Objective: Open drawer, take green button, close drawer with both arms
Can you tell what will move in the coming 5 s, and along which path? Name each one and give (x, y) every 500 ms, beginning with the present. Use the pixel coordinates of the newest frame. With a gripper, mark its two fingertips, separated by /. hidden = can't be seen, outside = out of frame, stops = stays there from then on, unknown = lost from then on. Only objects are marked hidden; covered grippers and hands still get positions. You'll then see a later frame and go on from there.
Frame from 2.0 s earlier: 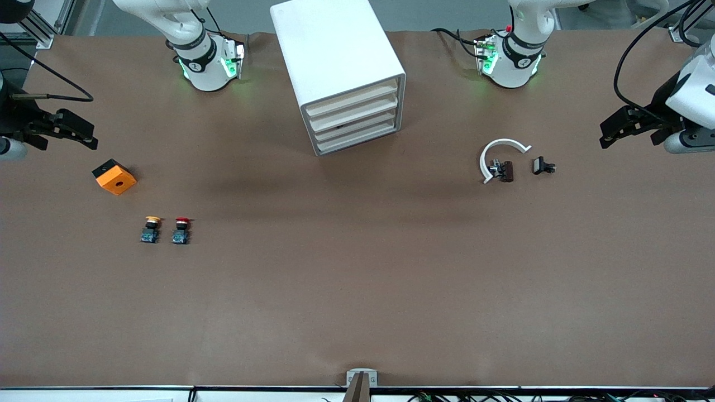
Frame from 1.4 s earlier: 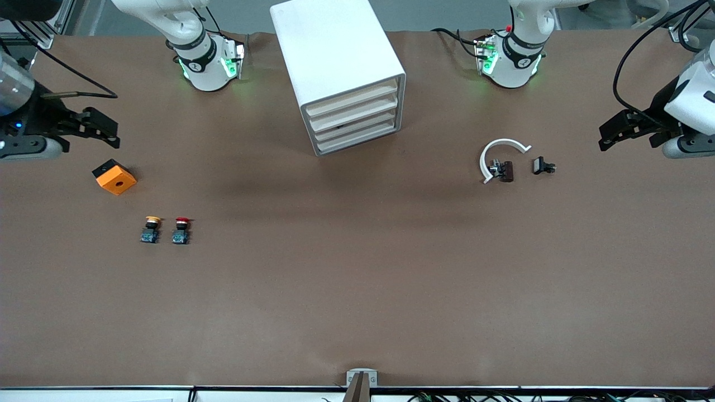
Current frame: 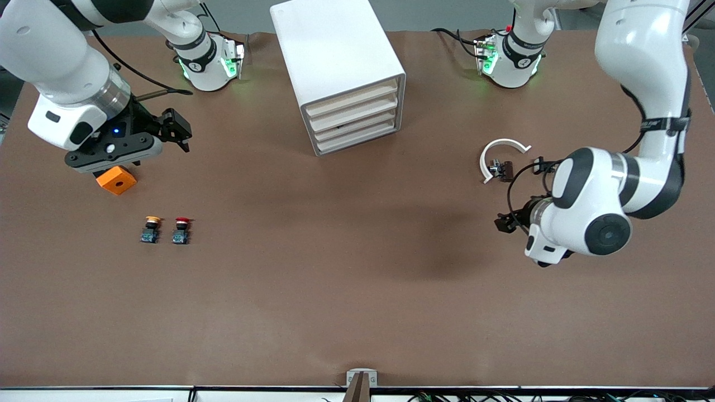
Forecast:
robot's left gripper: (501, 216)/(532, 200) (473, 219)/(498, 198) (463, 216)/(477, 188) (431, 200)/(436, 172) (410, 176)/(414, 152) (394, 161)/(398, 140) (376, 143)/(378, 123) (367, 136)/(369, 117) (363, 136)/(364, 119) (362, 135)/(363, 119) (360, 129)/(360, 120)

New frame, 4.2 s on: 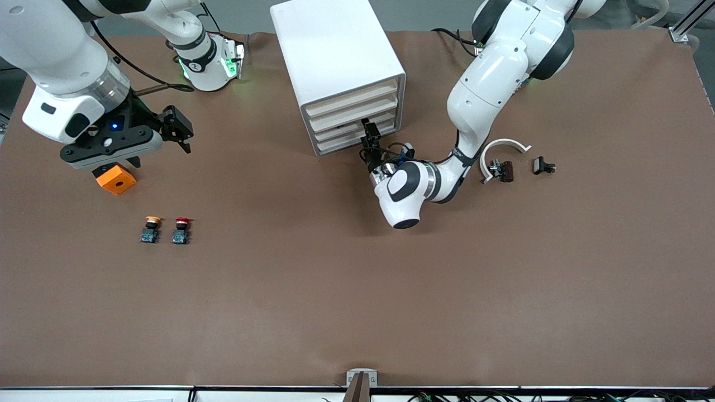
white drawer: (346, 107) (346, 107) (347, 109) (348, 110) (350, 115) (356, 128) (362, 140) (364, 146) stops
green button: hidden hidden hidden hidden (346, 132) (358, 143) (367, 155) (368, 160) stops
robot's left gripper: (362, 135)/(363, 119) (361, 132)/(361, 118) (360, 128)/(360, 122) (359, 126)/(359, 122) (364, 136)/(364, 132) (374, 156)/(374, 153) (379, 169)/(378, 166) (379, 177)/(379, 174) (384, 192)/(383, 174) (400, 215)/(401, 190) (426, 232)/(429, 202)
robot's right gripper: (141, 163)/(188, 150) (137, 160)/(184, 148) (136, 160)/(183, 148) (158, 152)/(204, 143) (233, 130)/(274, 136) (298, 149)/(329, 166) (323, 155)/(347, 174) (335, 155)/(358, 175) (338, 160)/(360, 180) (344, 163)/(360, 176) (350, 165)/(359, 173)

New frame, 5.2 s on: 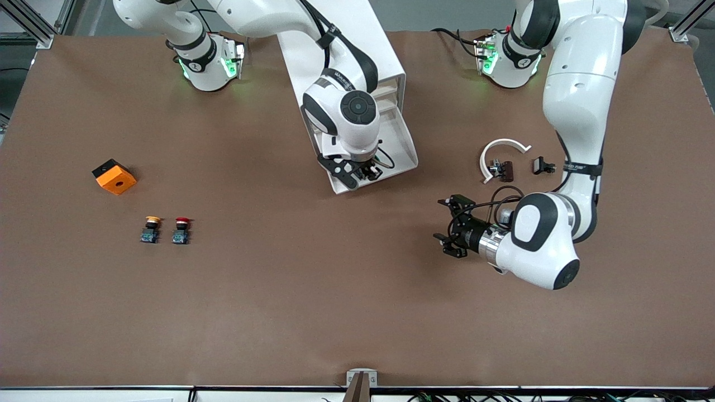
white drawer: (365, 148) (365, 148) (365, 148) (365, 148) (365, 148) (365, 148) (365, 148) (365, 148) (360, 136) (350, 116) (346, 107)
green button: (369, 163) (349, 164) (246, 176) (211, 209) (211, 223) (215, 224) stops
robot's left gripper: (436, 233)/(441, 202) (460, 233)/(473, 201) (482, 231)/(505, 203) (446, 233)/(478, 219) (403, 228)/(434, 219) (390, 208)/(419, 201) (379, 199)/(407, 190) (372, 190)/(399, 182) (361, 179)/(388, 171) (345, 158)/(371, 150) (338, 146)/(364, 138)
robot's right gripper: (351, 165)/(361, 173) (326, 156)/(338, 164) (234, 186)/(249, 189) (197, 222)/(212, 222) (195, 235)/(209, 235) (204, 230)/(217, 229) (205, 229)/(218, 229) (202, 229)/(220, 229) (189, 226)/(220, 225) (171, 215)/(204, 214) (135, 203)/(169, 203)

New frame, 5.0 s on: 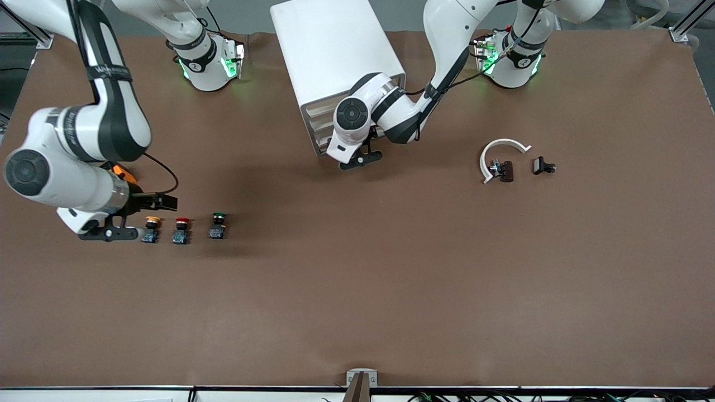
robot's left gripper: (338, 146)/(364, 138) (336, 149)/(361, 139) (332, 148)/(358, 137) (332, 144)/(357, 133) (350, 187)/(374, 173) (424, 254)/(450, 236) (505, 282)/(530, 259) (602, 242)/(634, 219) (620, 202)/(658, 183) (615, 192)/(657, 177) (608, 181)/(652, 169)
robot's right gripper: (137, 204)/(171, 204) (105, 168)/(143, 168) (61, 127)/(106, 128) (34, 123)/(84, 123) (30, 137)/(80, 138) (24, 137)/(74, 139) (28, 137)/(78, 139) (30, 138)/(80, 139) stops

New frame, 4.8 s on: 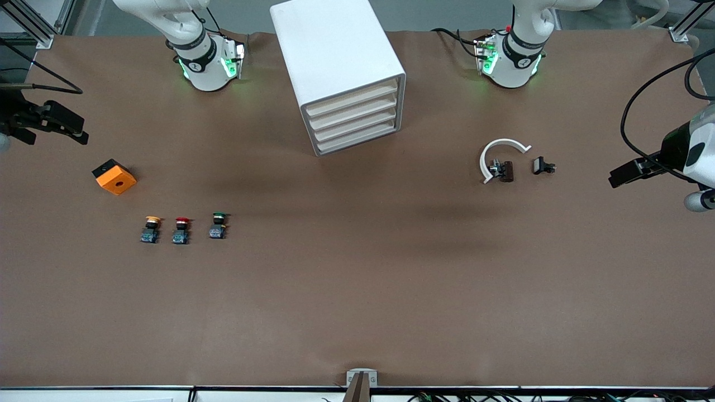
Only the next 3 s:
robot's left gripper: (613, 184)/(656, 171) (596, 175)/(641, 166) (604, 168)/(648, 158) (596, 160)/(640, 151) (590, 155)/(633, 146) (590, 139)/(634, 132) (596, 131)/(643, 127)

